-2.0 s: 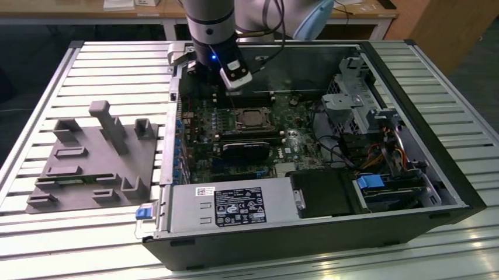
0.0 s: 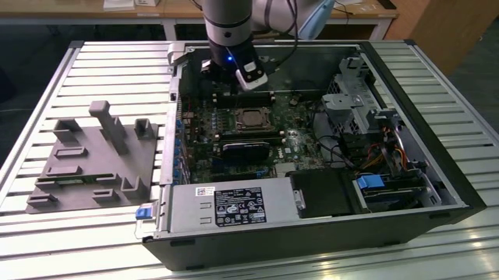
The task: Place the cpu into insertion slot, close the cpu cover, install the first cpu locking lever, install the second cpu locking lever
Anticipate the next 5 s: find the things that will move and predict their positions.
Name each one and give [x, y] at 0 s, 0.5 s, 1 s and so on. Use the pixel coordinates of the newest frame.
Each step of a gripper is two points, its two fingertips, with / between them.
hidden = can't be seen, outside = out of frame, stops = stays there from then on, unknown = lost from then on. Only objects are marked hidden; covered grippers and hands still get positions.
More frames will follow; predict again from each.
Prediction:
gripper: [236, 94]/[236, 94] [242, 94]/[242, 94] [244, 94]/[244, 94] [247, 94]/[246, 94] [247, 95]/[247, 95] [249, 96]/[249, 96] [250, 97]/[250, 97] [250, 99]/[250, 99] [250, 100]/[250, 100] stops

